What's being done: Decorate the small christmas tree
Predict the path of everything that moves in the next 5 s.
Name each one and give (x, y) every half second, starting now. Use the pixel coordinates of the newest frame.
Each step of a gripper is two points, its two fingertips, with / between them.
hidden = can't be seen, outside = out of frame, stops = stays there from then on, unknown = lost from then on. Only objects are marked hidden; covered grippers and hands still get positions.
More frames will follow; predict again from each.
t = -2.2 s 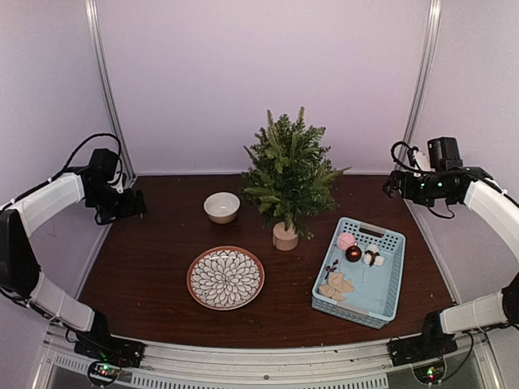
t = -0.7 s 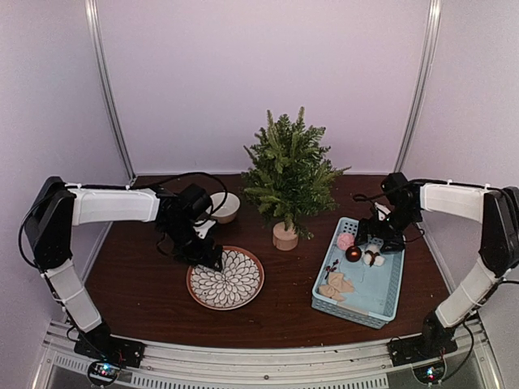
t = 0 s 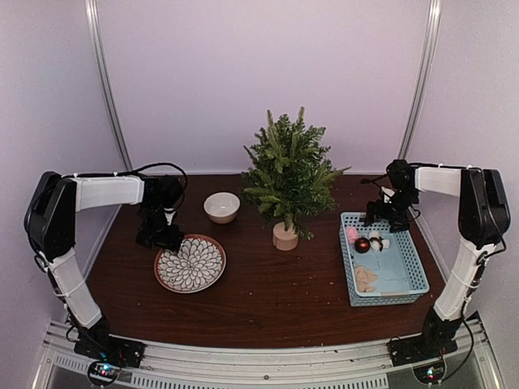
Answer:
flower-patterned plate: (190, 263) (172, 254) (155, 245) stops
light blue plastic basket: (382, 259) (384, 252) (387, 246) stops
small christmas tree: (290, 180) (290, 180) (290, 180) (290, 180) (289, 179) (287, 178) (282, 180) (268, 189) (257, 202) (249, 211) (248, 211)
thin wire string lights: (372, 257) (374, 250) (376, 244) stops
shiny red bauble: (362, 245) (366, 238) (369, 232) (369, 232) (369, 232) (369, 232) (369, 232) (369, 232) hidden hidden hidden
pink pompom ornament: (351, 234) (356, 228) (360, 221) (360, 221) (360, 221) hidden hidden hidden hidden (360, 221) hidden
white cotton boll ornament: (379, 242) (383, 237) (387, 233) (387, 233) (387, 233) (387, 233) (387, 233) (387, 233) hidden hidden (387, 233)
beige fabric bow: (364, 279) (365, 270) (366, 261) stops
dark red berry sprig: (353, 260) (355, 252) (357, 245) (357, 245) (357, 245) (357, 245) (357, 245) (357, 245) hidden hidden hidden
robot's left gripper: (151, 248)/(177, 254) (125, 240)/(150, 246) (121, 216)/(145, 215) (156, 208)/(177, 205) (157, 211)/(178, 206) (157, 211)/(177, 206) (156, 212)/(177, 207) (152, 221)/(173, 216) (148, 231)/(169, 226) stops
robot's right gripper: (366, 225)/(391, 231) (374, 212)/(397, 219) (370, 178)/(389, 190) (332, 197)/(339, 205) (306, 214)/(312, 221) (295, 217)/(300, 224) (288, 221)/(292, 226) (273, 233)/(277, 237) (259, 250)/(262, 254) (259, 257)/(264, 262) (265, 242)/(274, 251)

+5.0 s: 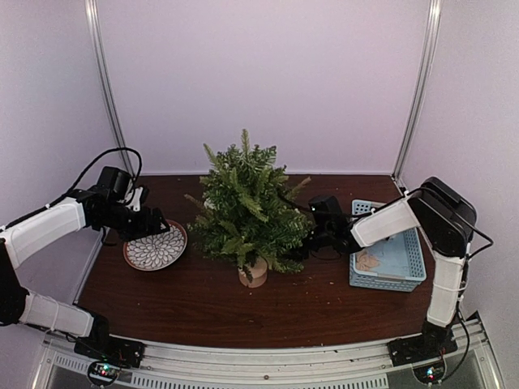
thin wire string lights: (376, 244) (376, 244) (376, 244) (376, 244) (376, 244) (376, 244) (376, 244) (376, 244) (379, 232) (382, 213) (381, 179)
shiny red bauble: hidden (369, 232) (369, 232) (369, 232) (369, 232) (369, 232) (370, 232) (370, 233) (375, 241) (380, 250) (379, 249)
robot's left gripper: (148, 234)/(169, 229) (150, 229)/(171, 224) (148, 226)/(172, 220) (141, 226)/(163, 219) (147, 231)/(168, 224) (150, 229)/(170, 222) (153, 228)/(173, 221) (153, 227)/(173, 221) (152, 218)/(172, 211) (142, 177)/(161, 171) (142, 125)/(161, 124)
robot's right gripper: (264, 243)/(273, 252) (275, 211)/(286, 224) (332, 168)/(343, 185) (382, 218)/(397, 225) (386, 252)/(400, 253) (378, 249)/(391, 248) (375, 264)/(385, 262) (377, 260)/(377, 260) (385, 233)/(386, 233) (382, 177)/(383, 177) (384, 121)/(384, 121)

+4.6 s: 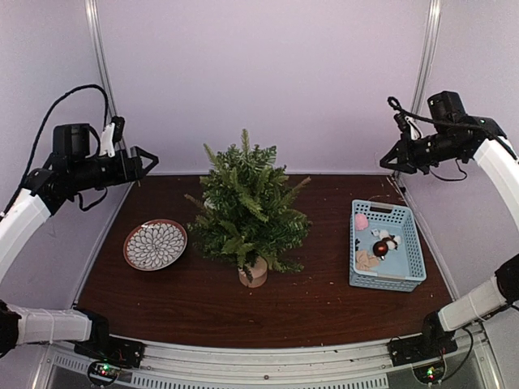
thin wire string lights: (381, 204) (381, 170) (386, 158) (390, 149) (393, 140) (396, 127) (400, 118) (377, 123) (362, 130) (355, 134) (351, 136)
shiny red bauble: (380, 249) (378, 249) (373, 244) (368, 238) (364, 233) stops
robot's left gripper: (139, 166)/(158, 161) (149, 115)/(168, 116) (161, 111)/(186, 118) (154, 119)/(183, 126) (152, 111)/(182, 118) (157, 86)/(184, 95) (208, 60)/(233, 80) (280, 70)/(300, 106) (319, 83)/(333, 111) (331, 82)/(341, 102) (338, 89)/(346, 105)
robot's right gripper: (382, 164)/(382, 164) (385, 105)/(385, 105) (390, 83)/(390, 83) (399, 80)/(399, 80) (408, 57)/(408, 57) (419, 36)/(419, 36) (423, 11)/(423, 11) (384, 8)/(383, 8) (368, 22)/(368, 22) (362, 28)/(362, 28) (357, 32)/(357, 32)

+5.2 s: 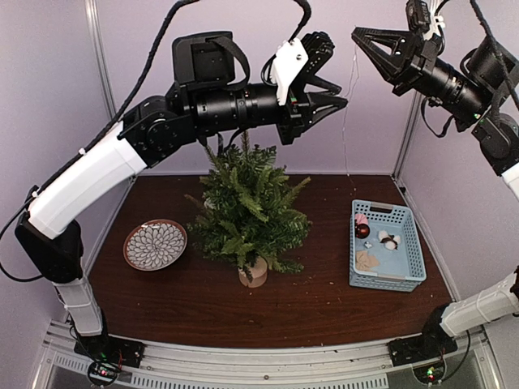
thin wire string lights: (349, 136) (342, 150) (350, 157) (334, 153) (337, 152) (338, 149) (344, 136) (313, 95) (299, 137) (295, 157) (295, 171)
robot's left gripper: (340, 92)/(346, 104) (340, 93)/(340, 93) (328, 83)/(328, 83) (323, 72)/(323, 72) (322, 68)/(322, 68) (321, 68)/(321, 68) (301, 70)/(301, 70) (214, 82)/(214, 82) (189, 126)/(189, 126) (188, 149)/(188, 149) (191, 166)/(191, 166)
robot's right gripper: (355, 33)/(355, 33) (351, 54)/(351, 54) (363, 78)/(363, 91) (363, 152)/(374, 153) (338, 200)/(351, 196) (324, 204)/(333, 200) (333, 191)/(333, 191) (343, 124)/(343, 124) (328, 163)/(328, 163) (331, 177)/(331, 177) (331, 199)/(331, 199)

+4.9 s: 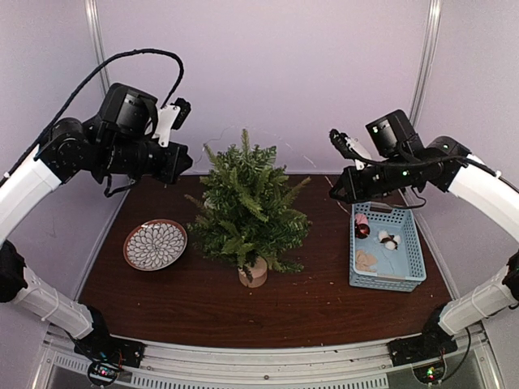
thin wire string lights: (295, 170) (296, 180) (293, 175) (293, 176) (297, 186) (298, 189) (298, 190) (298, 187) (300, 196) (300, 202) (299, 209)
robot's left gripper: (190, 163)/(190, 163) (200, 183)/(200, 183) (186, 147)/(186, 147) (180, 164)/(180, 164) (196, 184)/(196, 184) (200, 168)/(200, 168) (209, 168)/(209, 168) (213, 183)/(213, 183) (214, 188)/(214, 188) (213, 189)/(213, 189) (208, 190)/(211, 191)
robot's right gripper: (331, 195)/(331, 195) (330, 208)/(330, 208) (328, 204)/(329, 204) (328, 205)/(328, 205) (333, 208)/(333, 208) (334, 204)/(334, 204) (333, 204)/(333, 204) (333, 206)/(333, 206) (336, 222)/(336, 222) (339, 232)/(339, 232) (332, 233)/(333, 232)

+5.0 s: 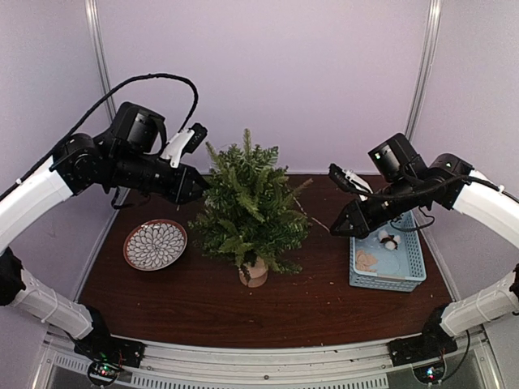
thin wire string lights: (298, 209) (298, 215) (298, 217) (298, 217) (301, 214) (309, 205) (318, 198) (318, 209) (314, 211) (309, 221) (308, 224)
robot's left gripper: (206, 189)/(210, 191) (194, 184)/(209, 190) (184, 178)/(207, 187) (194, 174)/(213, 187) (197, 169)/(215, 183) (198, 167)/(214, 181) (198, 149)/(212, 167) (250, 137)/(257, 167) (296, 173)/(296, 194) (310, 198)/(308, 214) (306, 214)/(306, 214)
robot's right gripper: (331, 233)/(334, 232) (329, 232)/(349, 223) (366, 243)/(385, 233) (376, 280)/(393, 269) (377, 279)/(392, 270) (379, 273)/(379, 273) (388, 236)/(388, 236) (365, 234)/(365, 234) (343, 237)/(343, 237) (332, 236)/(332, 236) (326, 236)/(326, 236)

